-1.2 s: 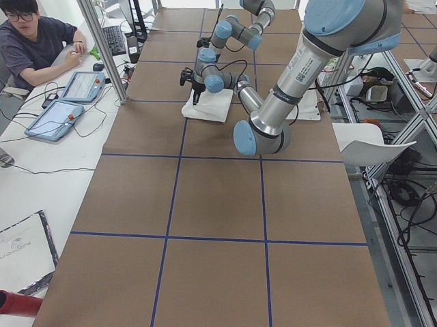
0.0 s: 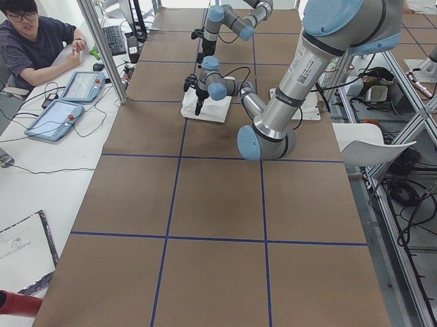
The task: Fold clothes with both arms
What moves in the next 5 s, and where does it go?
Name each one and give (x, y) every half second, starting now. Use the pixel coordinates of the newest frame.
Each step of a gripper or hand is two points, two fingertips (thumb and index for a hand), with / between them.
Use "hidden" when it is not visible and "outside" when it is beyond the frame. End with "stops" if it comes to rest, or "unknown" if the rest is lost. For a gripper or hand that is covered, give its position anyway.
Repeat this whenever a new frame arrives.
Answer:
hand on the left: (74, 51)/(80, 53) (74, 51)/(80, 53) (75, 50)/(81, 53) (76, 50)/(82, 53) (78, 52)/(83, 53) (80, 53)/(86, 54) (82, 54)/(89, 55) (100, 62)/(105, 66) (78, 70)/(83, 75) (43, 82)/(46, 86) (8, 93)/(10, 97)
hand on the right: (73, 46)/(76, 52) (74, 45)/(77, 52) (75, 45)/(78, 51) (75, 47)/(79, 52) (74, 50)/(79, 54) (74, 51)/(79, 55) (74, 52)/(79, 56) (72, 52)/(77, 57) (67, 50)/(71, 56) (60, 48)/(62, 54) (52, 45)/(52, 53)
robot's left gripper: (197, 115)/(200, 104) (185, 118)/(189, 109) (170, 114)/(173, 105) (167, 115)/(173, 104) (168, 123)/(176, 112) (168, 125)/(177, 114) (168, 124)/(177, 113) (172, 121)/(181, 109) (167, 131)/(181, 121) (167, 173)/(181, 158) (174, 199)/(186, 179)
robot's right gripper: (200, 68)/(208, 63) (201, 69)/(209, 63) (202, 70)/(209, 64) (202, 73)/(208, 66) (195, 84)/(201, 77) (198, 91)/(203, 83) (199, 91)/(203, 82) (193, 74)/(195, 65) (201, 44)/(199, 36) (218, 27)/(216, 20) (229, 10)/(227, 3)

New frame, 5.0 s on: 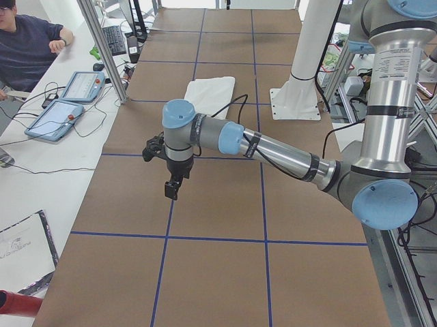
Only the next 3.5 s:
hand on the left: (5, 94)/(8, 97) (8, 96)/(11, 100) (10, 97)/(14, 102) (11, 95)/(15, 100) (11, 91)/(14, 97) (11, 88)/(13, 94) stops
hand on the right: (52, 45)/(52, 52) (53, 51)/(54, 56) (53, 56)/(57, 60) stops
robot's left gripper: (175, 200)/(186, 181) (191, 219)/(200, 197) (193, 222)/(202, 199) stops

